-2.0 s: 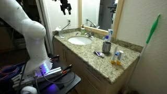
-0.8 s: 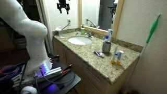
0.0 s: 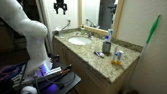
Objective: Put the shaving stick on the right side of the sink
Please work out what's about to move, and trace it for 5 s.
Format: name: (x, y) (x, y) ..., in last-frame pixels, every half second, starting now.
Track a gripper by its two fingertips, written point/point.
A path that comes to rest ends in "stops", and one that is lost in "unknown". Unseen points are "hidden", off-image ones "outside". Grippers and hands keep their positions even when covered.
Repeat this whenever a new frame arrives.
gripper: (65, 14)/(58, 14) (68, 12)/(62, 11) (71, 18)/(65, 17) (73, 22)/(67, 21) (74, 20)/(68, 19) (75, 19)/(69, 19) (74, 24)/(68, 23) (75, 25)/(70, 24) (73, 25)/(67, 24) stops

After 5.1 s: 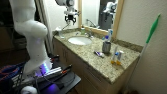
small blue and black razor: (77, 34) (77, 34) (77, 34) (77, 34) (77, 34) (77, 34) (77, 34) (77, 34) (76, 33) (73, 32) (72, 35)
gripper: (73, 25)/(68, 24) (73, 27)/(68, 26) (74, 30)/(69, 30) (76, 31)/(71, 31) (76, 33)/(72, 33) (78, 34)/(73, 34) (78, 34)/(75, 34) (78, 34)/(77, 34) (76, 33)/(75, 33) (73, 32)/(72, 32) (72, 36)/(71, 35)

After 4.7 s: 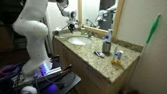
small blue and black razor: (72, 33) (73, 36) (74, 37) (75, 38) (76, 38) (78, 38) (80, 37) (80, 37) (81, 37) stops
gripper: (72, 33)/(71, 33) (73, 37)/(72, 37) (76, 41)/(75, 41) (76, 41)/(75, 41) (79, 37)/(78, 36) (79, 37)/(78, 36) (80, 38)/(80, 38) (81, 36)/(81, 36) (81, 37)/(81, 36) (82, 37)/(81, 37) (83, 37)/(82, 36)

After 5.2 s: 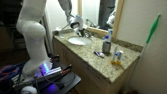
small blue and black razor: (82, 37) (82, 37) (82, 36) (79, 35) (75, 31) (72, 31) (71, 31) (70, 31) (69, 31) (69, 32) (69, 33)
gripper: (83, 37)/(82, 36) (83, 37)/(82, 36) (83, 37)/(82, 36) (79, 35)/(79, 35) (74, 31)/(73, 30) (71, 31)/(71, 31) (70, 32)/(70, 31) (68, 31)/(68, 30) stops

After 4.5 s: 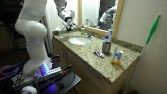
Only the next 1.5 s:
small blue and black razor: (69, 32) (69, 33) (70, 34) (70, 35)
gripper: (68, 32)/(68, 32) (68, 32)/(68, 31) (70, 34)/(69, 34) (70, 35)/(69, 34)

